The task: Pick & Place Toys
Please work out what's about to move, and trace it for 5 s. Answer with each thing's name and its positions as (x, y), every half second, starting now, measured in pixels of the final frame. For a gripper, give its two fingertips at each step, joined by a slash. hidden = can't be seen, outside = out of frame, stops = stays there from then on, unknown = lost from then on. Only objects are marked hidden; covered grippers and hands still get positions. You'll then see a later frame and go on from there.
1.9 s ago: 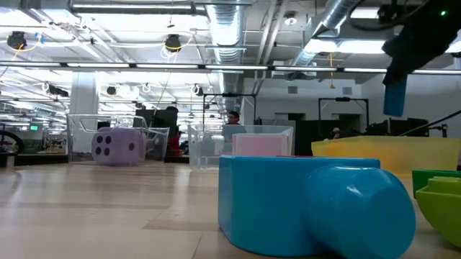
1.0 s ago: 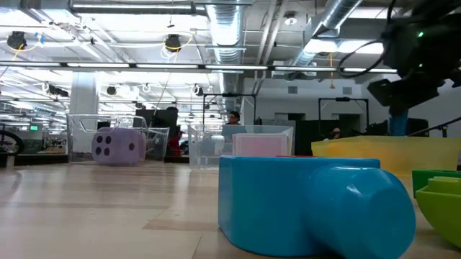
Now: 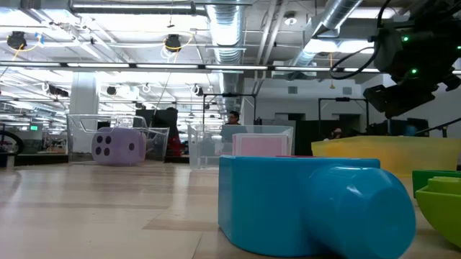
robot's left gripper: outside outside outside outside (296, 82)/(288, 81) (303, 112)/(298, 111) (301, 122)/(296, 116) (302, 135)/(298, 133) (300, 153)/(296, 151) (292, 157)/(280, 150) (292, 142)/(278, 147)
robot's right gripper: (387, 115)/(394, 113) (384, 115)/(395, 111) (371, 98)/(382, 96) (356, 56)/(365, 58) (359, 42)/(366, 46) (358, 42)/(365, 46) (358, 43)/(365, 46) (358, 43)/(365, 47) stops

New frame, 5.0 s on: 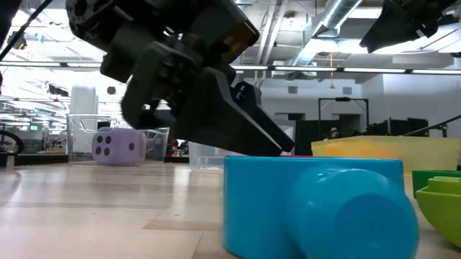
red brick: (295, 168) (295, 168) (295, 168) (294, 168) (293, 166) (297, 149) (302, 91) (299, 63) (299, 44) (302, 35) (302, 34)
robot's left gripper: (292, 142)/(278, 147) (292, 145)/(276, 147) (287, 161)/(269, 165) (277, 171)/(252, 172) (279, 175)/(262, 177) (280, 167)/(274, 167) (294, 119)/(295, 119) (282, 72)/(285, 73) (286, 47)/(291, 46) stops
robot's right gripper: (360, 46)/(367, 50) (360, 46)/(367, 50) (360, 46)/(367, 50) (361, 47)/(367, 51) (361, 47)/(367, 51) (361, 47)/(367, 51) (342, 23)/(342, 30) outside (295, 2)/(287, 12) (296, 12)/(285, 24) (307, 27)/(298, 36)

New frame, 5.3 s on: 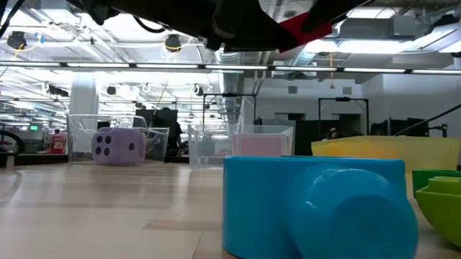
red brick: (303, 31) (303, 31) (304, 30) (331, 52) (359, 74) (376, 94) (374, 107) (372, 117) (376, 128) (379, 141) (382, 151)
robot's left gripper: (287, 41)/(293, 40) (287, 42)/(293, 39) (289, 41)/(297, 38) (268, 78)/(278, 80) (267, 77)/(275, 79) (268, 77)/(275, 79) (267, 78)/(275, 80) stops
robot's right gripper: (305, 31)/(297, 39) (304, 32)/(298, 38) (305, 33)/(302, 36) (321, 54)/(317, 55) (351, 70)/(352, 67) (376, 98)/(379, 94) (374, 101)/(378, 101) (372, 116)/(375, 116) (373, 125)/(377, 125) stops

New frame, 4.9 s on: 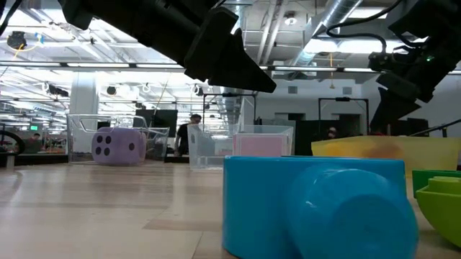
large rounded blue block with stud: (319, 212) (319, 212) (319, 212) (319, 212) (319, 212) (319, 212) (319, 212) (363, 201) (365, 200) (385, 211) (382, 212)
rounded lime green block: (452, 210) (452, 210) (452, 210) (452, 210) (452, 210) (452, 210) (452, 210) (460, 204) (460, 204) hidden hidden
robot's left gripper: (266, 81)/(273, 83) (266, 81)/(273, 83) (270, 81)/(277, 83) (303, 10)/outside (261, 52)/outside (295, 79)/(230, 10) (314, 146)/(254, 120) (298, 176)/(275, 174) (298, 171)/(278, 187) (307, 144)/(237, 139) (342, 93)/(289, 68)
robot's right gripper: (372, 127)/(377, 126) (370, 126)/(377, 125) (366, 119)/(372, 119) (360, 87)/(363, 90) (354, 71)/(357, 76) stops

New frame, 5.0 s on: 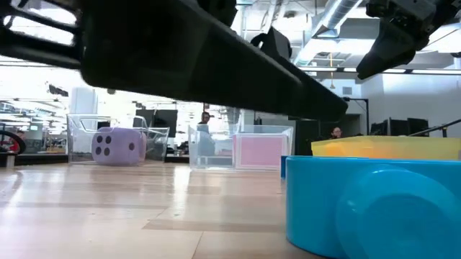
large rounded blue block with stud: (382, 212) (382, 212) (383, 211) (385, 211) (398, 210) (413, 209) (416, 209) (416, 209) (340, 199) (245, 186) (167, 176)
robot's left gripper: (342, 93)/(289, 68) (363, 133)/(315, 127) (353, 146)/(298, 126) (343, 158)/(307, 141) (338, 155)/(315, 144) (329, 153)/(329, 152) (289, 35)/(288, 35) (442, 77)/(442, 77) (415, 139)/(415, 139) (236, 166)/(236, 166) (148, 151)/(148, 151)

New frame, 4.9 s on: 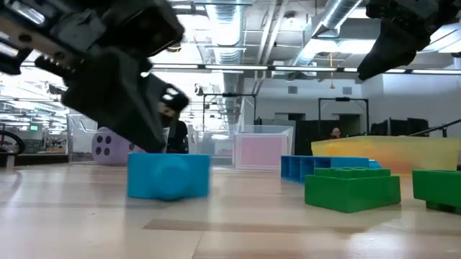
large rounded blue block with stud: (169, 176) (163, 174) (157, 172) (148, 171) (143, 171) (146, 161) (178, 153) (180, 154) (180, 154) (202, 128) (257, 64)
robot's left gripper: (153, 156)/(153, 156) (163, 112)/(163, 112) (209, 103)/(188, 82) (192, 152)/(174, 144) (192, 104)/(179, 80) (162, 143)/(162, 132) (155, 176)/(150, 180) (179, 163)/(146, 182) (202, 152)/(171, 164) (192, 156)/(181, 160) (270, 96)/(272, 95)
robot's right gripper: (359, 72)/(360, 78) (359, 72)/(360, 78) (358, 72)/(360, 78) (359, 72)/(360, 78) (359, 72)/(360, 78) (360, 78)/(361, 83) (360, 78)/(361, 83) (360, 78)/(361, 83) (360, 78)/(361, 83) (360, 78)/(361, 83) (346, 30)/(341, 41)

